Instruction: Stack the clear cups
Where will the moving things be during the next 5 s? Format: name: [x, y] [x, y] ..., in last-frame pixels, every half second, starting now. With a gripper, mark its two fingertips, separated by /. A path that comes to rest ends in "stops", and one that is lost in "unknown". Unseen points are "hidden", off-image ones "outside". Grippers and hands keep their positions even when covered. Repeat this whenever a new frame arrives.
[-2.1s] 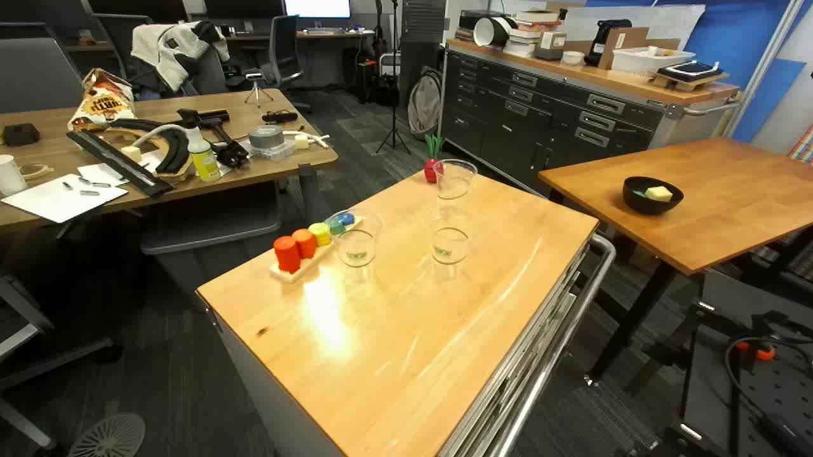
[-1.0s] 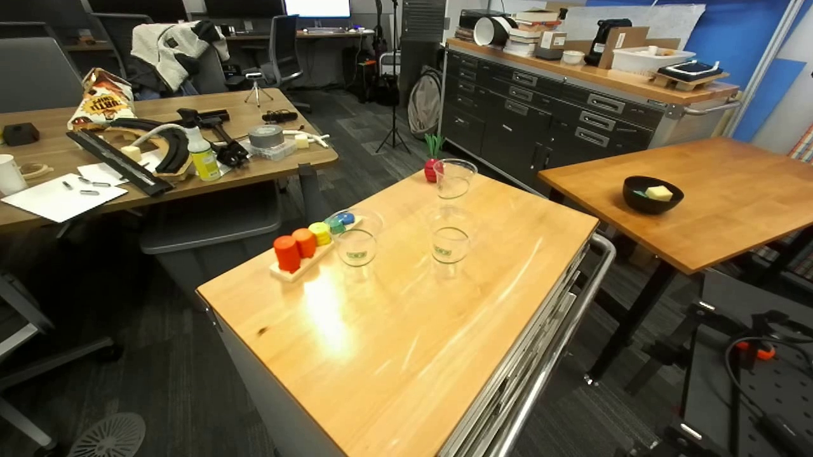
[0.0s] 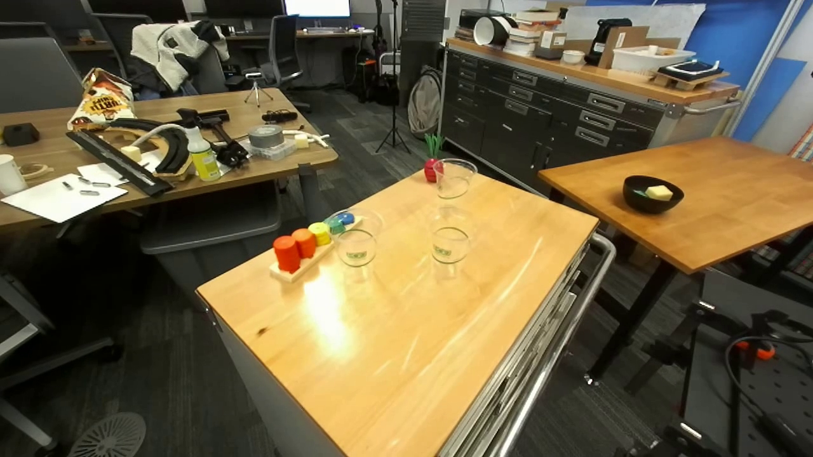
clear plastic cup: [452, 188] [452, 188] [452, 188] [452, 188] [452, 188] [452, 188] [451, 188] [443, 185] [442, 167] [440, 146] [442, 147]
gripper: outside [501, 41]/[459, 45] [492, 93]/[453, 96] [490, 124]/[453, 127] [488, 147]/[452, 152] [486, 164]/[452, 169] [473, 167]/[452, 169] [460, 181]/[458, 181] [459, 173]/[456, 174] [460, 132]/[458, 132] [464, 138]/[461, 139]

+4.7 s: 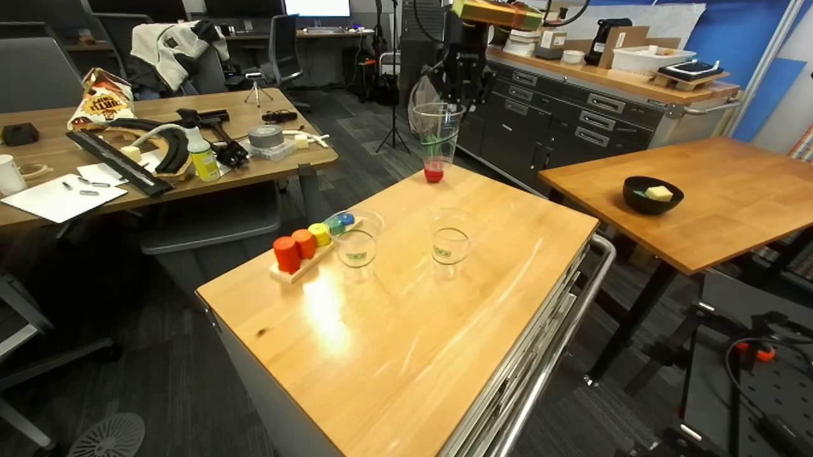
clear plastic cup: [438, 135] [445, 157] [463, 169] [472, 176] [466, 184] [462, 206] [459, 223] [459, 236] stops
gripper: [460, 127]/[457, 127] [469, 149]/[466, 149] [497, 160]/[493, 161] [494, 166]/[491, 166] [490, 176]/[487, 176] [483, 198]/[480, 199] [482, 214]/[476, 215] [490, 209]/[461, 217] [483, 175]/[443, 185] [460, 151]/[421, 164] [442, 164]/[403, 181]

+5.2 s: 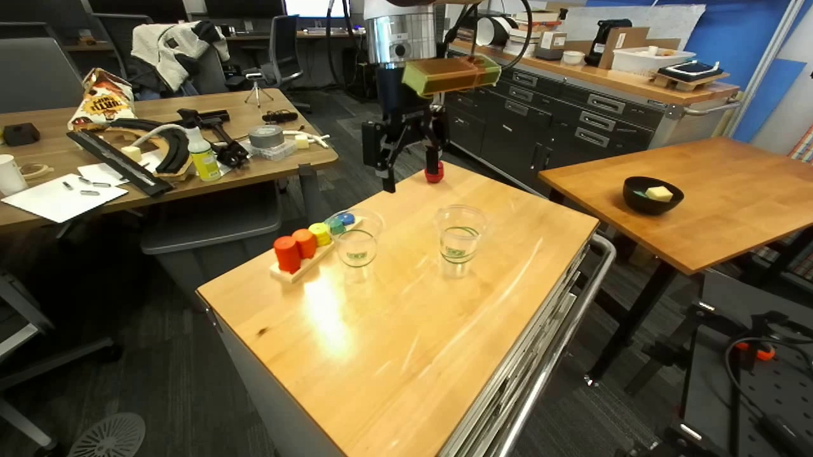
clear plastic cup: [357, 246] [357, 246] [357, 246] [357, 246] [358, 238] [360, 223] [369, 174] [399, 133] [448, 162] [471, 179] [469, 178]
gripper: [431, 175]/[392, 192] [417, 193]/[376, 211] [401, 203]/[359, 220] [395, 225]/[364, 239] [380, 226]/[373, 229] [381, 216]/[379, 217] [387, 159]/[384, 159] [423, 119]/[420, 119] [477, 155]/[473, 155] [495, 171]/[492, 171] [494, 171]/[491, 171]

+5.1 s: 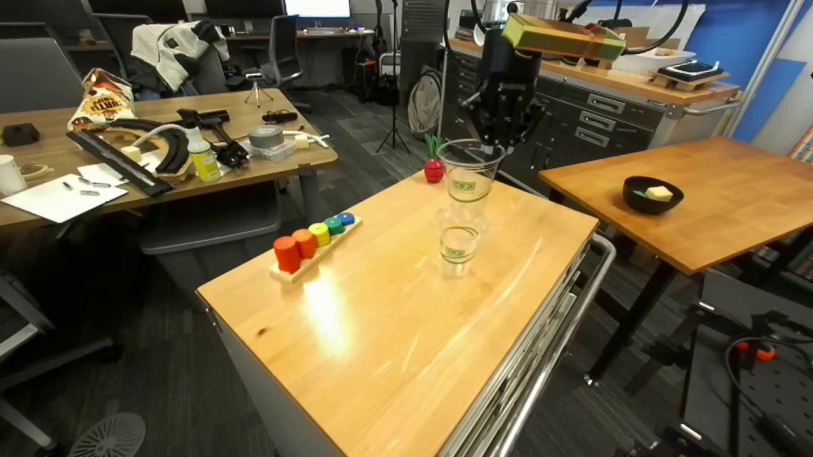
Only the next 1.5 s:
clear plastic cup: [469, 178] [466, 196] [464, 215] [462, 234]
gripper: [494, 172]/[491, 172] [490, 191]/[487, 191] [493, 194]/[483, 195] [501, 180]/[465, 183]

